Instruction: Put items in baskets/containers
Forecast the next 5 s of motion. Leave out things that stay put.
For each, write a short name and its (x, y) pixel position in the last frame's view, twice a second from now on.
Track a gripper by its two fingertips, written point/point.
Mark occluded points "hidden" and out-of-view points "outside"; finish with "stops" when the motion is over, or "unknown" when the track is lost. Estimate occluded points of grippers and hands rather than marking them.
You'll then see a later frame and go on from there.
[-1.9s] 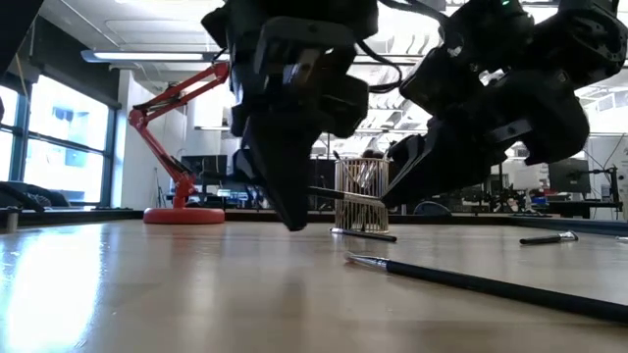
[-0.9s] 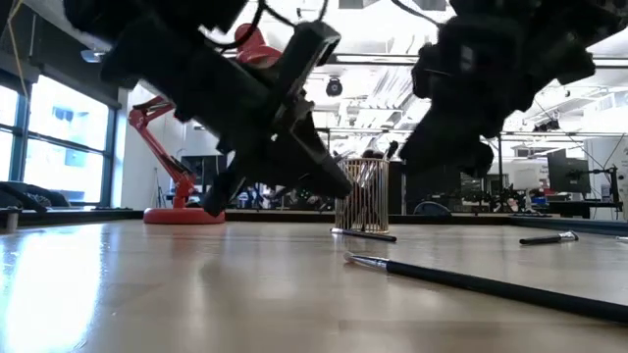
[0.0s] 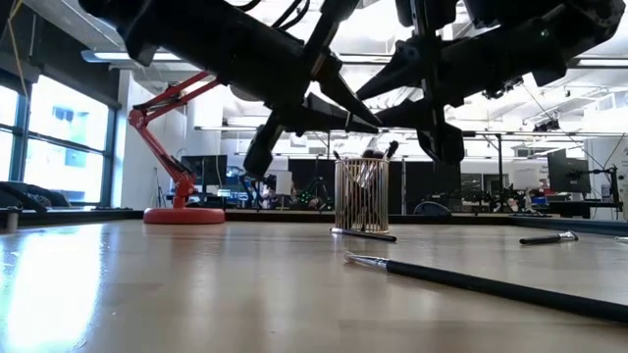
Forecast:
black makeup brush with silver ferrule: (349, 118) (372, 100) (371, 100) (380, 111) (374, 127) (364, 131) (366, 130) (374, 164) (375, 173) (375, 178) (375, 178)
robot's left gripper: (379, 124)/(380, 124) (398, 108)/(398, 108) (397, 109)/(398, 108) (394, 117)/(404, 104) (381, 156)/(397, 140) (254, 139)/(263, 136) (209, 175)/(214, 166) (223, 167)/(227, 158) (226, 165)/(230, 155) (235, 155)/(240, 144) (235, 156)/(239, 146)
robot's right gripper: (353, 100)/(358, 121) (351, 95)/(356, 116) (352, 100)/(353, 106) (353, 103)/(354, 107) (352, 121)/(353, 123) (342, 115)/(342, 116) (357, 128)/(358, 129) (357, 141)/(362, 144) (346, 102)/(357, 109) (416, 123)/(422, 126) (553, 147)/(554, 147)

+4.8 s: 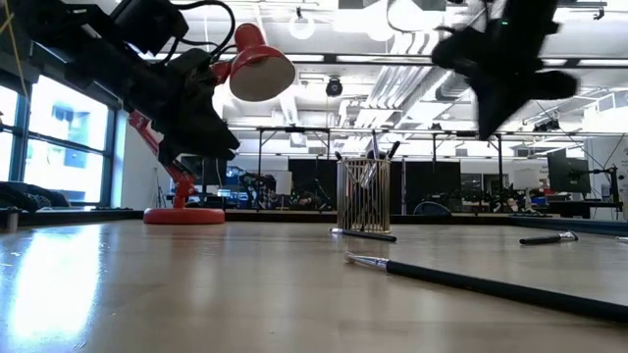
long black makeup brush: (626, 240) (626, 240) (626, 240) hidden (623, 242) (593, 232) (549, 222) (535, 220) (496, 206) (465, 219) (435, 231)
slim black makeup brush: (363, 234) (363, 234) (363, 234) (363, 234) (363, 234) (363, 234) (363, 234) (363, 234) (363, 234) (356, 235) (349, 235)
robot's left gripper: (235, 155)/(239, 145) (235, 156)/(239, 146) (234, 157)/(239, 147) (234, 157)/(238, 148) (237, 152)/(242, 143) (238, 152)/(243, 142) (248, 137)/(251, 124) (251, 150)/(258, 134) (289, 182)/(299, 163) (370, 148)/(381, 127) (364, 173)/(377, 154)
robot's right gripper: (484, 141)/(486, 142) (560, 151)/(565, 151) (594, 189)/(613, 182) outside outside (560, 224)/(560, 224) (511, 210)/(511, 210) (504, 207)/(504, 208) (469, 194)/(469, 194) (444, 178)/(444, 178) (457, 184)/(457, 184)

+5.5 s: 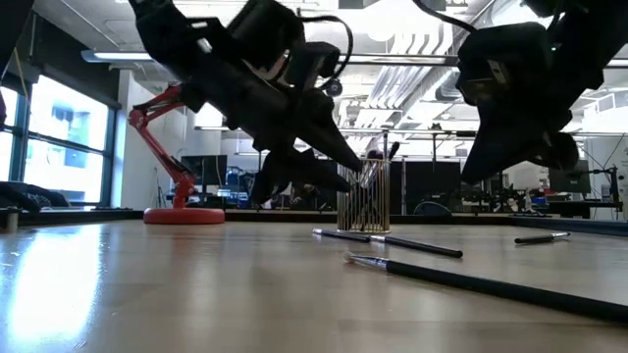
long black makeup brush: (404, 244) (404, 244) (404, 244) (404, 244) (404, 244) (398, 245) (394, 246) (385, 246) (379, 246) (376, 246) (366, 245)
slim black makeup brush: (341, 235) (344, 235) (347, 235) (347, 235) (346, 235) (295, 235) (285, 235) stops
robot's left gripper: (350, 188)/(360, 170) (300, 209)/(303, 191) (257, 214)/(253, 201) (248, 218)/(243, 205) (249, 218)/(244, 205) (253, 217)/(246, 204) (295, 207)/(281, 206) (304, 234)/(290, 235) (300, 238)/(299, 239) (311, 240)/(305, 241) (302, 253)/(293, 256)
robot's right gripper: (467, 181)/(467, 181) (440, 179)/(440, 179) (422, 213)/(422, 213) (426, 216)/(426, 216) (421, 227)/(443, 227) (455, 281)/(456, 280) (446, 277)/(447, 277) (432, 273)/(432, 273) (429, 273)/(429, 272) (424, 270)/(424, 270) (405, 250)/(405, 250)

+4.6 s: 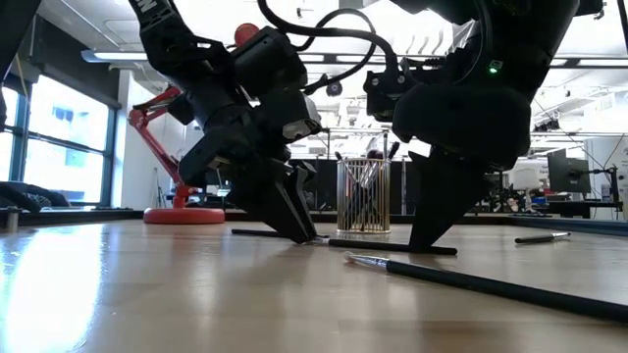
long black makeup brush: (376, 246) (363, 245) (350, 242) (351, 241) (361, 240) (368, 240) (378, 240) (394, 230) (417, 171) (432, 79) (412, 24)
robot's left gripper: (312, 240)/(303, 241) (300, 256)/(291, 260) (286, 266)/(285, 266) (286, 266)/(285, 266) (301, 257)/(301, 258) (311, 251)/(311, 251) (324, 241)/(323, 242) (301, 205)/(290, 203) (288, 145)/(285, 128) (354, 57)/(359, 29) (364, 39)/(372, 9)
robot's right gripper: (421, 269)/(422, 269) (399, 241)/(399, 241) (394, 233)/(394, 233) (381, 188)/(388, 189) (389, 216)/(396, 217) (442, 260)/(442, 260) (446, 263)/(446, 263) (449, 229)/(449, 229) (479, 181)/(479, 181) (444, 87)/(444, 87) (408, 24)/(408, 24)

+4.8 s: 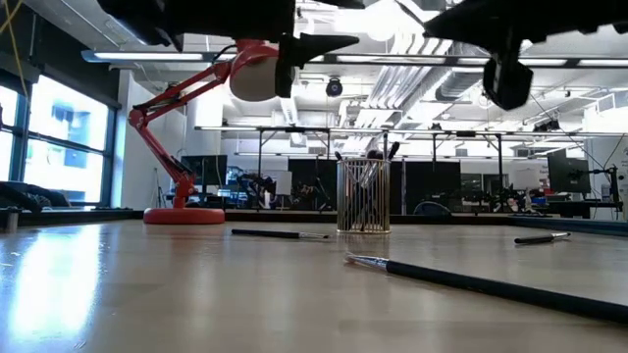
long black makeup brush: (422, 22) (397, 27) (394, 29) (399, 34) (403, 38) (407, 34) (382, 61) (374, 91) (372, 119) (369, 146) (366, 162)
robot's left gripper: (359, 37)/(365, 6) (367, 34)/(376, 5) (367, 31)/(376, 2) (406, 35)/(416, 4) (405, 35)/(414, 8) (413, 22)/(414, 19) (396, 57)/(397, 55) (381, 101)/(382, 100) (388, 111)/(389, 110) (377, 136)/(378, 136) (370, 144)/(384, 139)
robot's right gripper: (423, 27)/(423, 27) (402, 27)/(402, 27) (403, 33)/(403, 33) (401, 37)/(401, 37) (406, 49)/(406, 49) (409, 45)/(410, 48) (415, 59)/(419, 85) (416, 69)/(422, 95) (413, 74)/(421, 96) (413, 77)/(423, 96) (407, 85)/(417, 103)

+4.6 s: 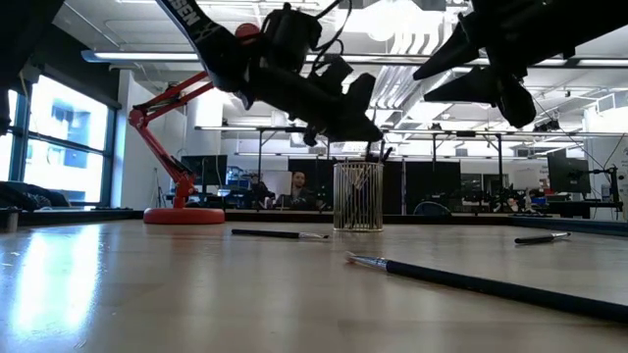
long black makeup brush: (369, 152) (365, 165) (362, 177) (359, 187) (359, 187) (359, 187) (359, 187) (359, 187) (359, 187) hidden hidden
robot's left gripper: (377, 139)/(381, 138) (370, 141)/(386, 136) (373, 111)/(388, 103) (350, 115)/(351, 115) (275, 161)/(275, 161) (217, 163)/(217, 163) (211, 164)/(211, 164) (214, 163)/(214, 163) (222, 158)/(222, 158) (222, 158)/(222, 158) (228, 155)/(228, 155)
robot's right gripper: (414, 78)/(423, 97) (407, 86)/(416, 104) (410, 88)/(417, 107) (421, 96)/(424, 109) (445, 126)/(446, 127) (373, 173)/(373, 173) (328, 130)/(328, 130) (337, 144)/(337, 144) (352, 184)/(359, 186) (336, 231)/(342, 227) (328, 241)/(334, 238)

